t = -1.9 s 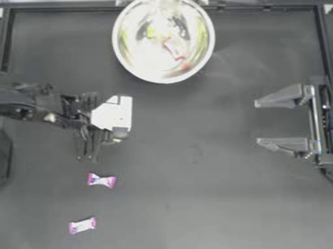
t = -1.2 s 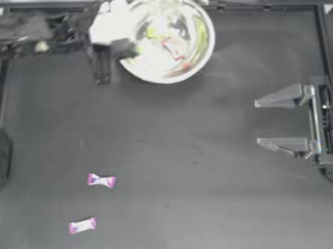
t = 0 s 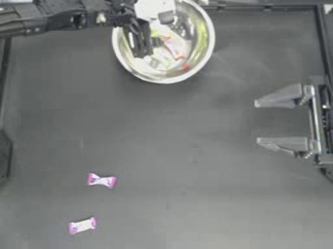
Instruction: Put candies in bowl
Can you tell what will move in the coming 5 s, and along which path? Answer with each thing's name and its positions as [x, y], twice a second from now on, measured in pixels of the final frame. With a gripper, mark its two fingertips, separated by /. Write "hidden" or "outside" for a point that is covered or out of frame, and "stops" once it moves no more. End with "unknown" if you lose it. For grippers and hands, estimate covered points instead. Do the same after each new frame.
pink and white wrapped candy: [101, 180] [101, 180] [101, 180] [101, 180] [101, 180] [101, 180] [101, 180] [101, 180] [101, 180] [102, 177] [105, 160]
left gripper: [159, 12]/[164, 41] [139, 6]/[145, 38] [115, 61]/[118, 92] [92, 101]/[93, 131] [83, 122]/[82, 151] [90, 137]/[88, 165] [101, 152]/[96, 179] [106, 164]/[101, 189] [105, 168]/[101, 191] [104, 171]/[101, 184] [106, 158]/[105, 163]
right gripper: [255, 104]/[257, 140] [255, 104]/[257, 140] [255, 104]/[257, 140] [252, 105]/[253, 141] [248, 106]/[250, 142] [246, 106]/[248, 142] stops

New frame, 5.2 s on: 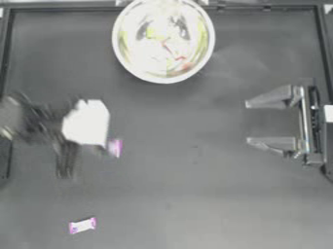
pink and white wrapped candy: [108, 147] [119, 70] [140, 32] [156, 24] [157, 44] stops
left gripper: [110, 145]/[109, 150] [122, 68]/[123, 73] [143, 30]/[144, 35] [158, 15]/[160, 24] [157, 10]/[162, 38] [141, 6]/[146, 35] [111, 51]/[114, 78] [81, 96]/[81, 121] [68, 131]/[66, 155] [75, 156]/[72, 179] [81, 180]/[77, 204]
right gripper: [246, 104]/[247, 140] [246, 104]/[247, 140] [246, 104]/[247, 140] [246, 104]/[247, 140] [246, 104]/[247, 140] [246, 104]/[247, 140] [244, 105]/[245, 140] [242, 105]/[243, 140] [240, 106]/[240, 140] [237, 106]/[237, 140] [234, 106]/[234, 140]

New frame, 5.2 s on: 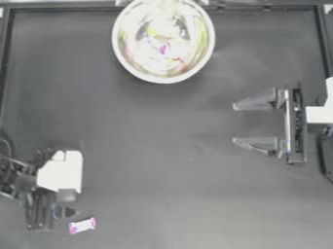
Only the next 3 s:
pink and white wrapped candy: [83, 225] [83, 225] [83, 224] [82, 222] [83, 216] [93, 188] [99, 171]
left gripper: [83, 188]/[79, 212] [88, 202]/[82, 226] [90, 212]/[84, 233] [87, 215]/[84, 228] [86, 214]/[85, 219] [97, 185]/[96, 191] [103, 168]/[102, 174]

